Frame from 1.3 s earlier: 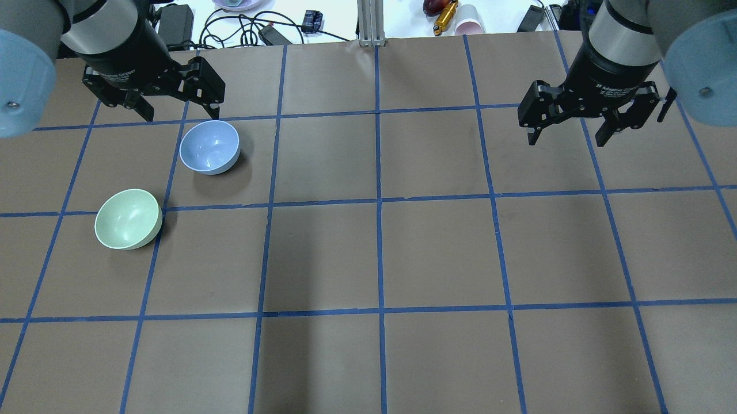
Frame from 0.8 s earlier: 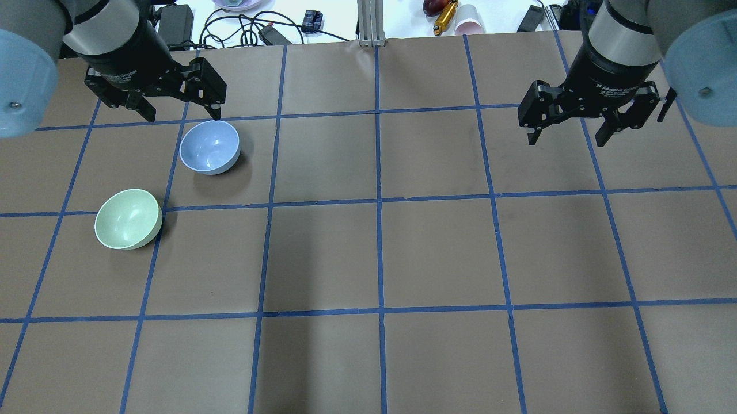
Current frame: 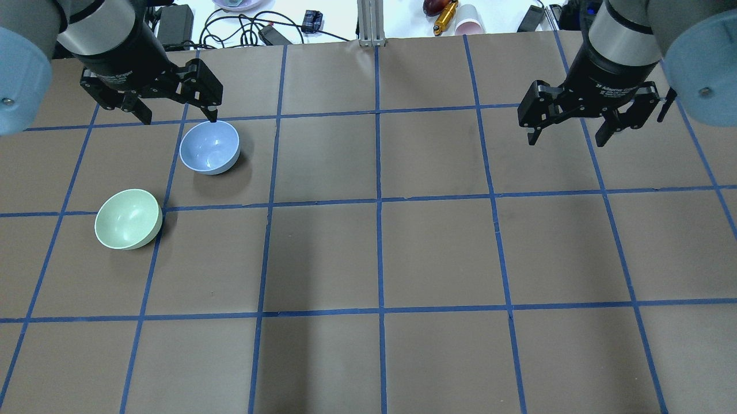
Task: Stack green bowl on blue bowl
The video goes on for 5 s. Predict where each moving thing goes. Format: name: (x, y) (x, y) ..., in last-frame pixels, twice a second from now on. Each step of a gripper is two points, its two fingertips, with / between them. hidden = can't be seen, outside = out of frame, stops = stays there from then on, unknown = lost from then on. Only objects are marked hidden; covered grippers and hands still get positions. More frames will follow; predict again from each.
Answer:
robot's left gripper: (152, 119)/(212, 117) (152, 119)/(212, 117) (149, 121)/(209, 118) (109, 130)/(162, 129) (93, 159)/(137, 158) (82, 190)/(121, 186) (77, 211)/(115, 208) (86, 224)/(123, 222) (92, 227)/(125, 225) (107, 224)/(128, 223) (114, 224)/(123, 224)

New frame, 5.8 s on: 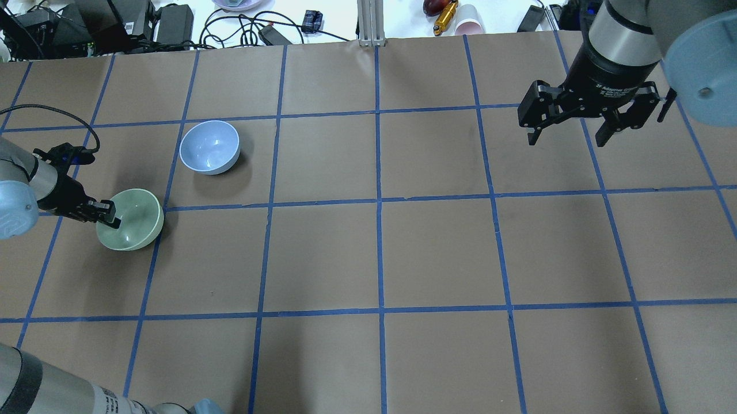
green bowl: (129, 220) (118, 214) (112, 188) (132, 160) (152, 147) (172, 138) (184, 131) (189, 130) (193, 132) (199, 137) (205, 141)
robot's left gripper: (111, 224)/(115, 224) (98, 216)/(101, 216) (85, 195)/(87, 194) (110, 167)/(112, 167) (145, 154)/(147, 154) (159, 144)/(161, 144) (166, 140)/(168, 139) (174, 140)/(176, 139) (177, 141)/(179, 141) (174, 143)/(184, 140) (161, 133)/(179, 128)

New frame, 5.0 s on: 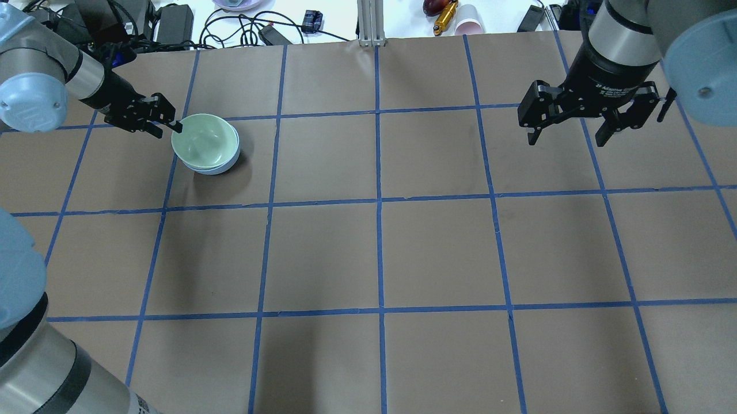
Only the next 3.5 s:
robot's left gripper: (163, 135)/(180, 130) (138, 109)/(166, 105) (159, 92)/(200, 90) (156, 107)/(207, 105) (147, 112)/(204, 111) (143, 111)/(202, 109) (140, 109)/(200, 107) (133, 110)/(193, 107)

